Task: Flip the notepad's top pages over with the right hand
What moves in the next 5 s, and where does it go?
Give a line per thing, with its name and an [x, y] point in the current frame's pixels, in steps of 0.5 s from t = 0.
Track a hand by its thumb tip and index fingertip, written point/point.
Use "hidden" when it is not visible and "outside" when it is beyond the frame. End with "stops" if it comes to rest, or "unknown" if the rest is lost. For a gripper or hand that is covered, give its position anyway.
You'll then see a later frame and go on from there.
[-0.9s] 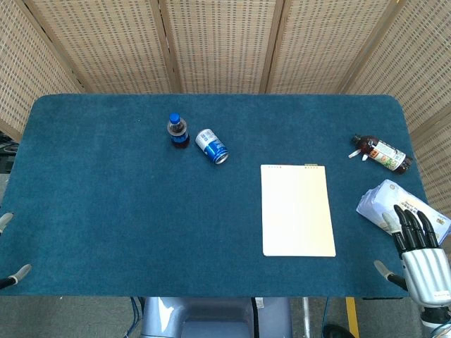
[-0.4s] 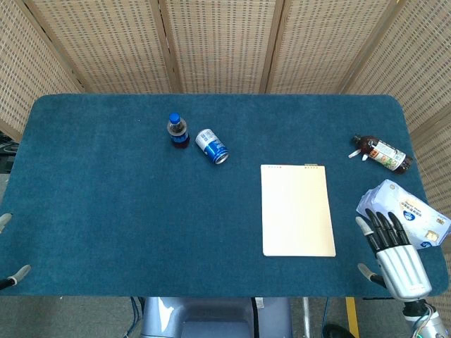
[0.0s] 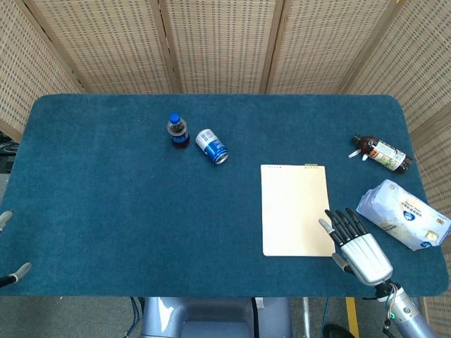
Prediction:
cream-covered notepad: [296, 210] [296, 210] [296, 210] [296, 209] [294, 205] [292, 202] [290, 201] [290, 206] [288, 225] [286, 253] [287, 258]
right robot hand: [333, 254]/[319, 220] [325, 261]/[306, 230] [323, 258]/[305, 228] [320, 257]/[302, 228] [316, 252]/[303, 230] [310, 241]/[298, 222] [302, 229]/[290, 211] [302, 231]/[292, 216] [307, 252]/[295, 234] [313, 274]/[298, 258] [307, 243]/[298, 227]

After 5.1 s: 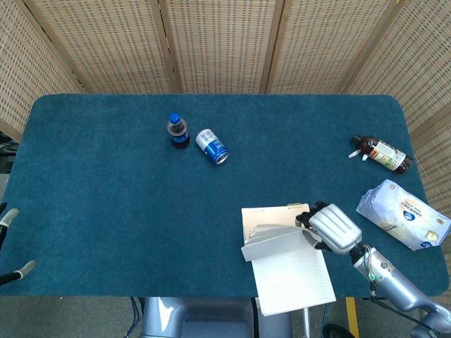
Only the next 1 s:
cream-covered notepad: [287, 258] [292, 236] [291, 231]
left robot hand: [35, 262]/[18, 210] [36, 254]/[20, 202] [38, 251]/[22, 200]
right robot hand: [305, 234]/[297, 218] [319, 186]/[317, 168] [314, 176]/[309, 140]

